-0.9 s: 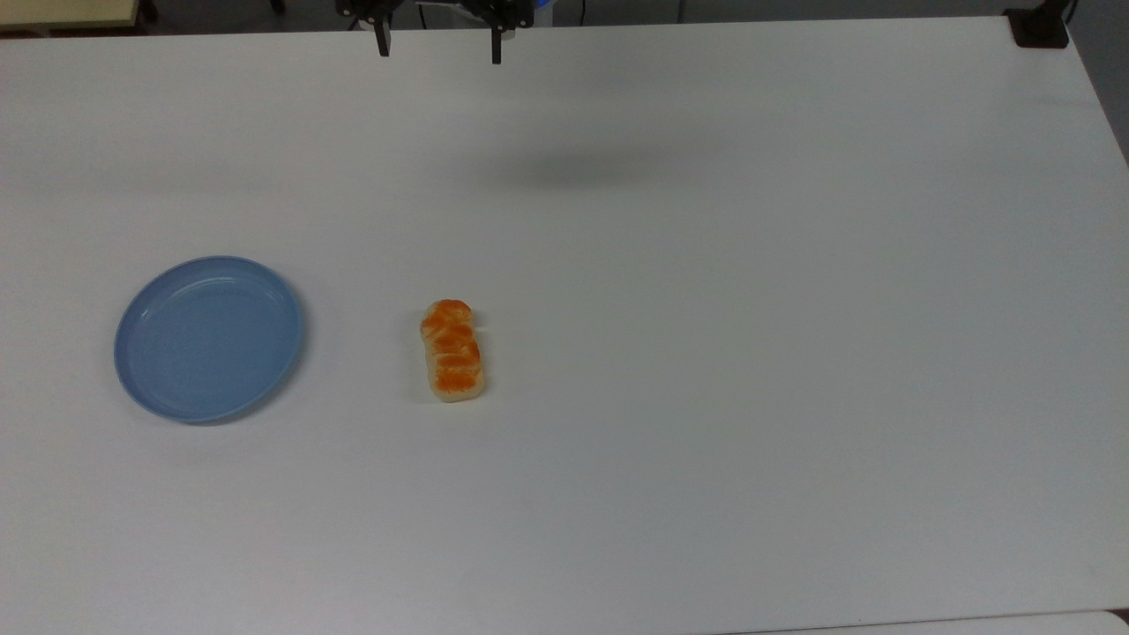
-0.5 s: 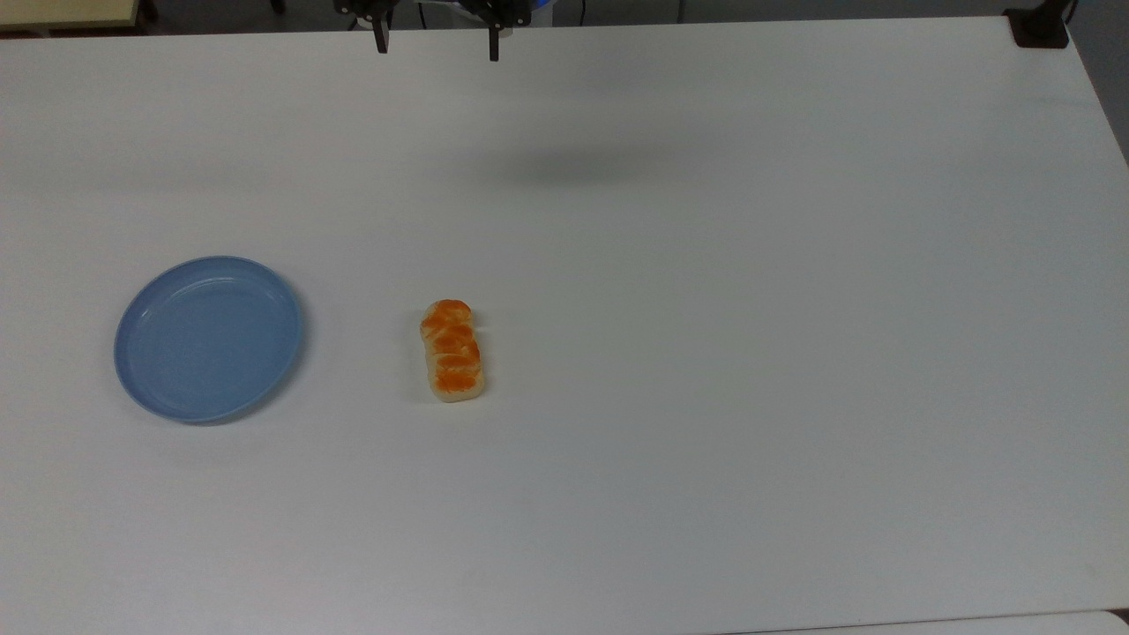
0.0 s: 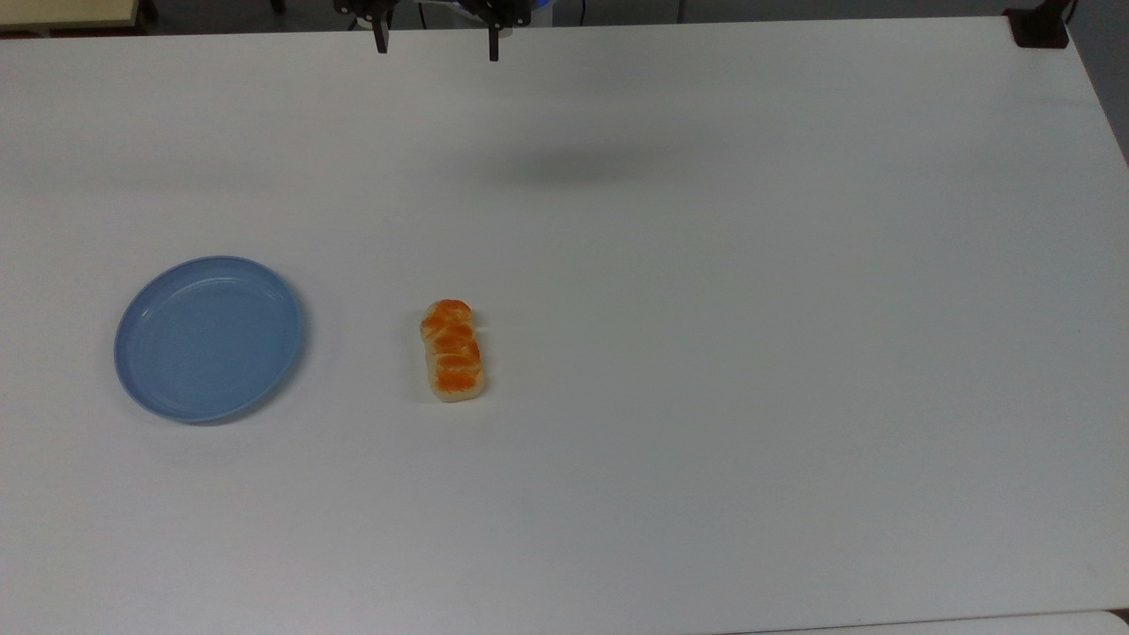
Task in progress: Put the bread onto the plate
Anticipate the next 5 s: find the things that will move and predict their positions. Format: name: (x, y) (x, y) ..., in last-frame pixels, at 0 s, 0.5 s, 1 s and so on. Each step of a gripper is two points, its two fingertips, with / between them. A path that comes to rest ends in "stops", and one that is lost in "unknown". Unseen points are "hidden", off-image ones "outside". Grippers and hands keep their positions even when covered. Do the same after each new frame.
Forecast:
golden bread loaf: (453, 351) (453, 351) (453, 351) (453, 351) (453, 351) (453, 351) (453, 351) (453, 351) (450, 351) (436, 349) (310, 325)
gripper: (388, 46)/(488, 54) (388, 46)/(488, 54) (389, 47)/(488, 55) (392, 60)/(490, 66) (403, 151)/(497, 152) (403, 265)/(488, 265) (392, 317)/(472, 317) (402, 343)/(480, 341) (414, 360)/(476, 358) (424, 365)/(447, 364) (310, 334)/(338, 335)

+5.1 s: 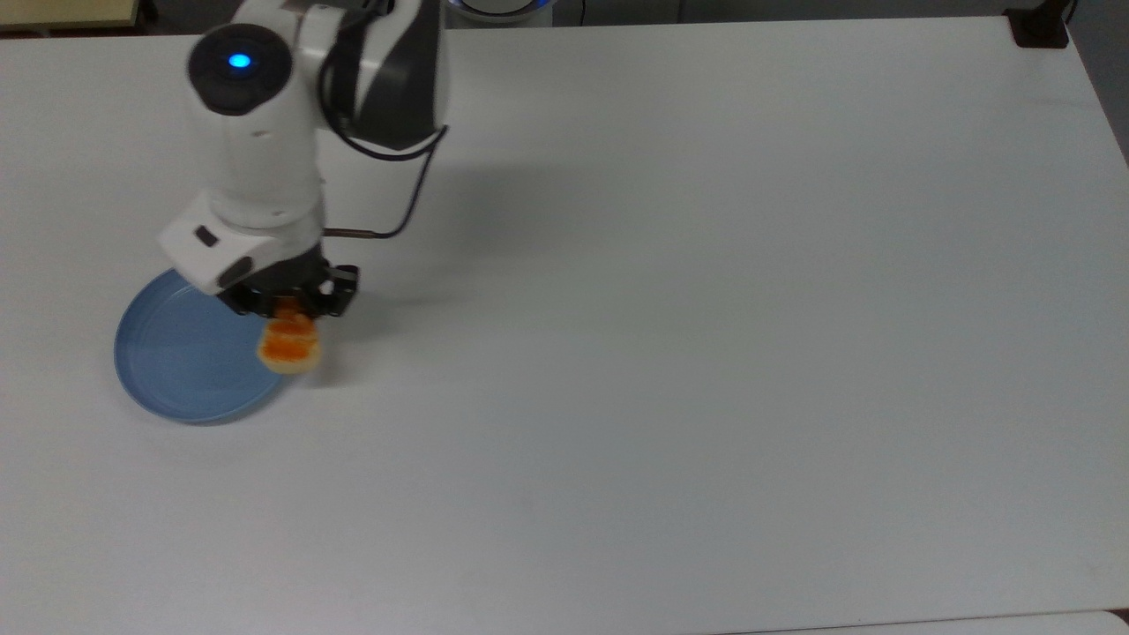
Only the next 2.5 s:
golden bread loaf: (293, 321) (217, 310) (222, 332) stops
gripper: (287, 329)/(315, 330) (198, 323)/(228, 323) (197, 341)/(250, 341) (171, 337)/(257, 339) (275, 300)/(366, 306) (406, 134)/(504, 141)

